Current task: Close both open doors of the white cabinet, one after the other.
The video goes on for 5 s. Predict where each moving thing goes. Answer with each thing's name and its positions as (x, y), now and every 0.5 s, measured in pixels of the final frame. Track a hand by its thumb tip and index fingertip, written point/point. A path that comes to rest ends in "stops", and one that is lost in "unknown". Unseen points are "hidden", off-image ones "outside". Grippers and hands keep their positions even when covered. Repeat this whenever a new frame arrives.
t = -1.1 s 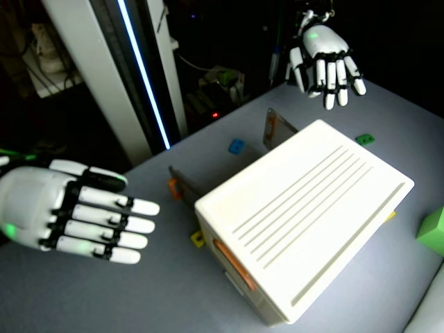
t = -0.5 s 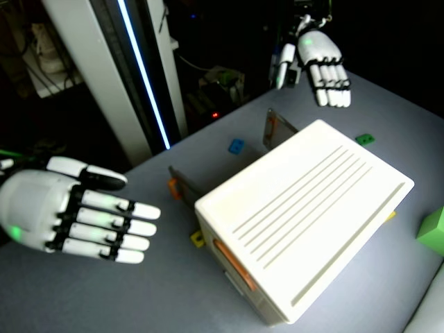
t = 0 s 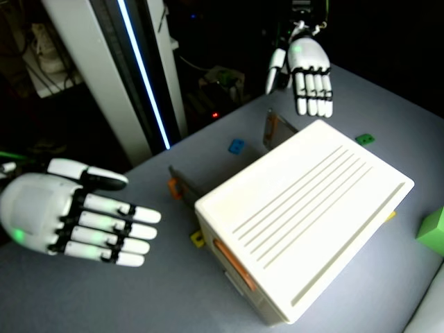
translucent cabinet door with orange handle: (282, 138) (279, 140) (275, 143) (271, 148) (269, 153) hidden hidden hidden hidden hidden hidden
translucent cabinet door with orange handle: (190, 196) (190, 196) (190, 196) (190, 196) (190, 196) (190, 196) (190, 196) (190, 196) (192, 194) (199, 190) (208, 187)
left robot hand: (127, 182)/(160, 217) (127, 183)/(161, 218) (127, 185)/(160, 219) (128, 185)/(161, 219) (127, 185)/(160, 219) (128, 182)/(162, 216) (134, 167)/(171, 201) (144, 151)/(185, 182) (148, 147)/(191, 176) (153, 143)/(197, 169) (158, 139)/(203, 161)
right robot hand: (268, 93)/(302, 114) (260, 98)/(286, 121) (254, 101)/(277, 124) (247, 104)/(266, 128) (240, 108)/(257, 135) (239, 109)/(254, 136) (244, 103)/(263, 131) (265, 99)/(294, 122) (276, 93)/(311, 113) stops

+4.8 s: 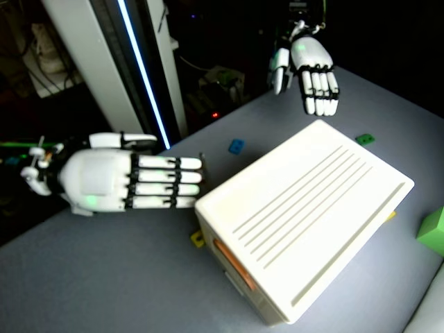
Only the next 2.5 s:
left robot hand: (156, 139)/(201, 164) (162, 138)/(207, 158) (169, 137)/(213, 153) (180, 137)/(225, 151) (182, 136)/(228, 150) (173, 132)/(220, 148)

